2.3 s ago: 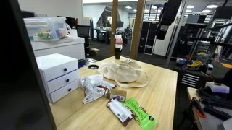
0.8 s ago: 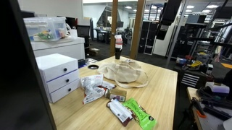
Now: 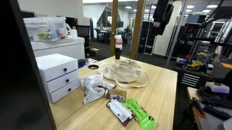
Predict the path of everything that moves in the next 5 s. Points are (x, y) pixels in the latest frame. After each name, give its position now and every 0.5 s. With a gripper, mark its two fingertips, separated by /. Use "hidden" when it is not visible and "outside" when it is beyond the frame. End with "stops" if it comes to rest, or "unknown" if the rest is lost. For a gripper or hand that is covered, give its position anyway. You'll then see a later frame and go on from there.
gripper: (160, 35)/(154, 35) (156, 33)/(148, 32) (156, 33)/(147, 32) (155, 34)/(146, 33) (150, 40)/(140, 39) (141, 46)/(131, 46) (139, 49)/(130, 49) (139, 52)/(129, 52) (137, 59)/(127, 61) (135, 63)/(125, 65) (129, 67)/(121, 70)

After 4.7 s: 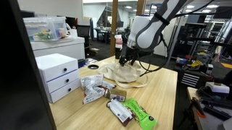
cream canvas tote bag: (123, 73) (123, 73) (123, 73) (123, 73) (124, 73) (126, 72) (126, 71) (127, 68) (128, 66) (127, 69) (127, 71)
orange and white snack packet: hidden hidden hidden hidden hidden hidden (130, 66) (130, 61) (131, 58) (131, 63) (132, 67)
gripper: (131, 65)/(122, 68) (128, 68)/(120, 72) (126, 71)/(118, 76) (125, 73)/(118, 77) (125, 73)/(122, 75) (129, 71)/(126, 73) (129, 69)/(127, 70) (130, 64)/(128, 66) (130, 60)/(128, 62) (132, 60)/(128, 62) (135, 59)/(127, 65)

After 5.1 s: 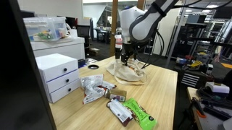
blue snack packet: (129, 68) (129, 69) (128, 71) (128, 71) (128, 71) (128, 70) (130, 65) (129, 60) (121, 60) (114, 65) (109, 75)
gripper: (135, 60)/(127, 65) (135, 64)/(126, 70) (134, 67)/(125, 72) (131, 69)/(123, 74) (129, 71)/(124, 73) (128, 69)/(126, 70) (129, 64)/(127, 65) (129, 55)/(127, 56) (120, 55)/(117, 56) (112, 60)/(110, 60) (113, 62)/(106, 64)

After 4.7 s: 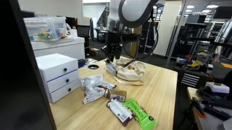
blue snack packet: (111, 69) (108, 78) stops
gripper: (111, 61)/(108, 62) (115, 60)/(106, 63) (126, 58)/(115, 60) (135, 60)/(124, 62) (142, 65)/(131, 67) (140, 68)/(130, 70) (136, 66)/(126, 66) (133, 69)/(124, 70) (130, 72)/(124, 72) (126, 72)/(126, 72) (126, 72)/(126, 72)

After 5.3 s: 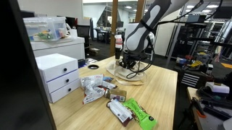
gripper: (127, 72)/(125, 72) (130, 71)/(122, 72) (131, 68)/(121, 69) (133, 69)/(123, 70) (136, 72)/(126, 73) (136, 71)/(126, 72) (134, 70)/(124, 70) (134, 70)/(123, 69) (136, 73)/(125, 72) (141, 76)/(129, 75) (142, 76)/(131, 74)

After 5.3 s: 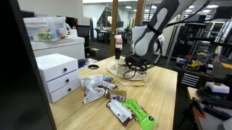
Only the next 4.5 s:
cream canvas tote bag: (128, 72) (128, 72) (127, 71) (127, 71) (127, 71) (127, 71) (127, 71) (126, 69) (125, 65) (120, 64)
orange and white snack packet: hidden hidden hidden hidden hidden hidden (132, 67) (132, 63) (131, 57) (124, 55)
gripper: (141, 74)/(130, 71) (139, 73)/(128, 70) (142, 71)/(130, 70) (143, 73)/(132, 72) (139, 74)/(130, 73) (135, 74)/(131, 74) (135, 73)/(131, 73) (135, 67)/(130, 66) (133, 59)/(128, 58) (125, 55)/(120, 54)

